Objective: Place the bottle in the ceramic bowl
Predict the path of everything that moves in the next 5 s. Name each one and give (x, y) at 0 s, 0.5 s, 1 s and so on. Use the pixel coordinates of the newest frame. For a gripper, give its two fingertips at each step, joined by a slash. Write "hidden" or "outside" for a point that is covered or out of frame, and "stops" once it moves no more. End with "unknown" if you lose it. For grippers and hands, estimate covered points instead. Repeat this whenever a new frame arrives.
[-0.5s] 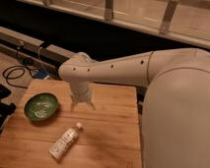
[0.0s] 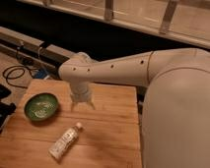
robot's right gripper: (73, 110)/(94, 108) (73, 110)/(94, 108) (73, 110)/(94, 108) (74, 114)/(94, 113) (68, 122)/(89, 120) (62, 127)/(84, 124) (62, 127)/(84, 125) (60, 135)/(81, 132) (60, 137)/(80, 136) (58, 141)/(78, 139) (64, 139)/(72, 138)

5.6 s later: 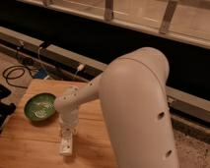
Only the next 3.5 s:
white-labelled plastic bottle: (67, 138) (59, 124) (51, 110) (44, 104) (37, 110) (40, 105) (39, 106) (38, 106)
robot's right gripper: (67, 135)/(69, 134) (67, 113)/(69, 112) (54, 96)/(56, 95) (36, 105)/(38, 104) (29, 109)/(41, 104) (23, 107)/(47, 98) (20, 95)/(41, 88) (20, 94)/(39, 86)

